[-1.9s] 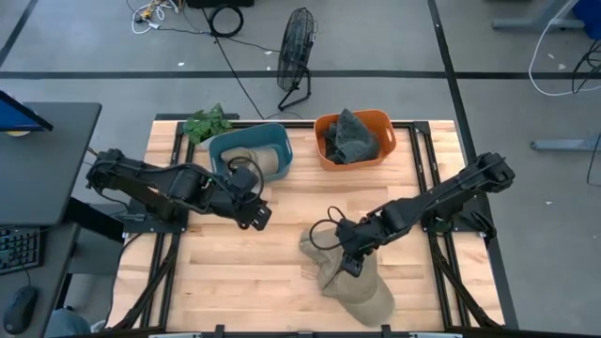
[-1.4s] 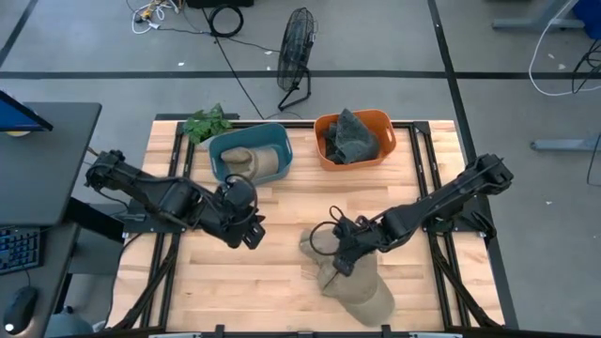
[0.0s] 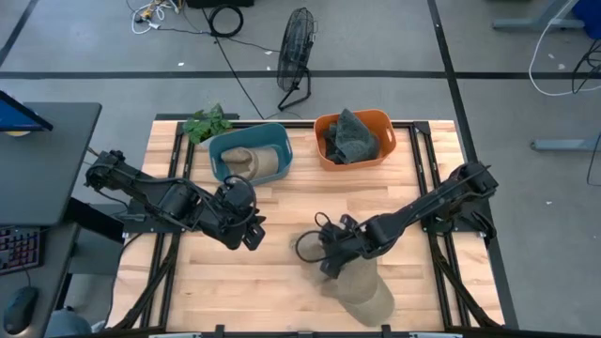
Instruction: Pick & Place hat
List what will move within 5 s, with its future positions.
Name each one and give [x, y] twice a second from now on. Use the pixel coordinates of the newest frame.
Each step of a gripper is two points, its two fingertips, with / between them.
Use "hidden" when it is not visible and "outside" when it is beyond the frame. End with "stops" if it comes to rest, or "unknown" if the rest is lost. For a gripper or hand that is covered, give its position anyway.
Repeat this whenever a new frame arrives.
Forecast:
khaki baseball cap: [320, 257] [291, 212] [281, 196] [285, 209] [285, 217] [269, 208] [249, 178] [248, 160] [255, 158] [260, 157] [259, 159]
robot's left gripper: [260, 212]/[265, 219] [265, 206]/[270, 212] [259, 190]/[265, 198] [277, 192]/[280, 207] [276, 199]/[279, 211] [274, 204]/[274, 204] [248, 174]/[248, 175] [250, 142]/[250, 142] [261, 139]/[261, 139] [258, 141]/[259, 146] [255, 140]/[256, 150]
robot's right gripper: [323, 246]/[323, 246] [297, 206]/[297, 206] [291, 188]/[291, 188] [289, 197]/[289, 197] [287, 209]/[287, 209] [290, 207]/[291, 203] [319, 209]/[324, 199] [321, 211]/[325, 201] [321, 211]/[325, 201] [321, 211]/[325, 201] [328, 239]/[329, 226]

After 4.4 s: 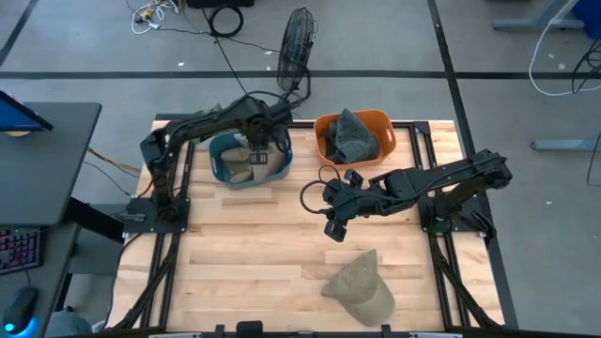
khaki baseball cap: [361, 289] [361, 289] [361, 289] [361, 289] [361, 290] [361, 291] [334, 273] [323, 254] [323, 254] stops
robot's left gripper: [260, 141]/[260, 145] [255, 138]/[256, 148] [268, 171]/[270, 182] [264, 210]/[267, 223] [263, 215]/[267, 228] [263, 215]/[267, 228] [274, 231]/[278, 243] [309, 242]/[313, 253] [315, 237]/[318, 248] [312, 242]/[315, 254] [286, 240]/[289, 251]
robot's right gripper: [321, 211]/[325, 201] [325, 230]/[326, 218] [351, 272]/[348, 258] [364, 286]/[360, 273] [361, 281]/[357, 269] [360, 277]/[360, 276] [346, 273]/[346, 273] [328, 249]/[328, 249] [324, 244]/[324, 244] stops

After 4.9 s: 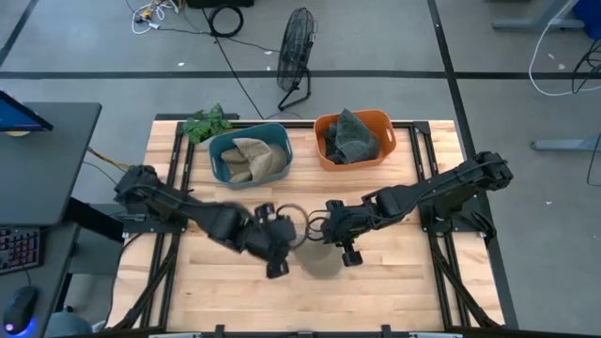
khaki baseball cap: [320, 250] [320, 254] [320, 258] [314, 253] [294, 238] [270, 207] [264, 188] [259, 170] [255, 160] stops
robot's left gripper: [288, 238]/[291, 249] [302, 235]/[304, 247] [311, 243]/[312, 256] [306, 248]/[306, 250] [298, 248]/[298, 248] [254, 192]/[254, 192] [243, 149]/[243, 149] [256, 145]/[257, 145] [260, 157]/[261, 157] [250, 159]/[259, 161] [247, 161]/[255, 167]
robot's right gripper: [325, 243]/[325, 243] [319, 249]/[319, 249] [315, 246]/[315, 246] [315, 246]/[315, 245] [320, 243]/[318, 233] [337, 215]/[336, 203] [336, 211]/[335, 200] [336, 212]/[336, 200] [339, 213]/[339, 202] [339, 214]/[339, 202] [362, 194]/[361, 182]

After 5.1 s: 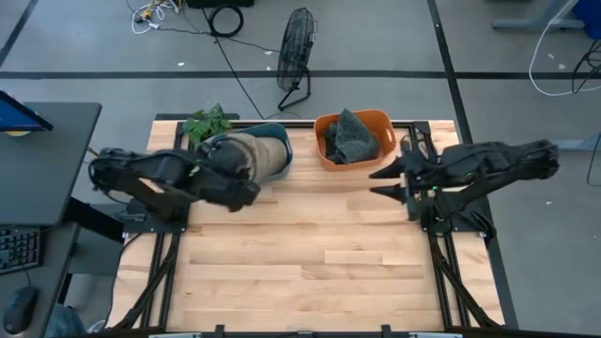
robot's left gripper: [243, 162]/[251, 168] [238, 189]/[243, 197] [241, 190]/[243, 197] [231, 176]/[233, 182] [226, 175]/[227, 181] [232, 188]/[231, 195] stops
robot's right gripper: [369, 191]/[368, 178] [386, 188]/[385, 176] [399, 198]/[395, 187] [417, 194]/[412, 183] [405, 200]/[401, 188] [390, 210]/[387, 199] [386, 217]/[382, 206] [381, 222]/[377, 212] stops

